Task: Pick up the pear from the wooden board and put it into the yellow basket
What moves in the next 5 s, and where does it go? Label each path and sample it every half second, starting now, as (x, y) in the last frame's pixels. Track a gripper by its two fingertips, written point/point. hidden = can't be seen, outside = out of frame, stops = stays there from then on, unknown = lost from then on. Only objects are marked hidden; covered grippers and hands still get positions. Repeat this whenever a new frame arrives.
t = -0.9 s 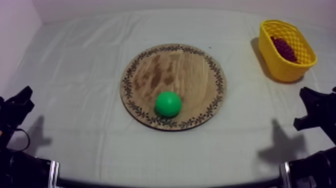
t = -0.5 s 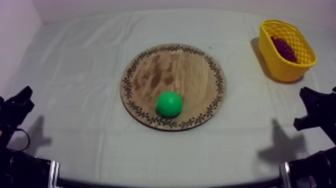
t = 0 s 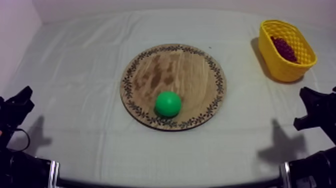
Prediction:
robot's right gripper: (304, 92)/(305, 92) (305, 88)/(305, 88) (312, 56)/(312, 56) (287, 11)/(288, 10) (229, 22)/(230, 22) (182, 33)/(183, 33) (172, 56)/(173, 56) (177, 75)/(178, 75) (157, 81)/(191, 67) (158, 92)/(197, 75) (158, 104)/(193, 86)

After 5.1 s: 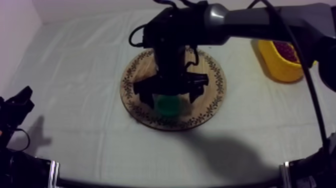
round green fruit: (169, 104) (170, 103) (175, 93) (202, 56) (261, 27) (295, 18) (292, 40) (288, 54) (286, 58) stops
robot's right gripper: (157, 105)/(191, 88) (156, 110)/(188, 94) (163, 100)/(185, 89) (188, 48)/(211, 39) outside (290, 24)/(309, 22) (281, 41)/(299, 39) (286, 36)/(307, 34) (300, 42)/(318, 39) (306, 78)/(316, 75) (306, 91)/(307, 91)

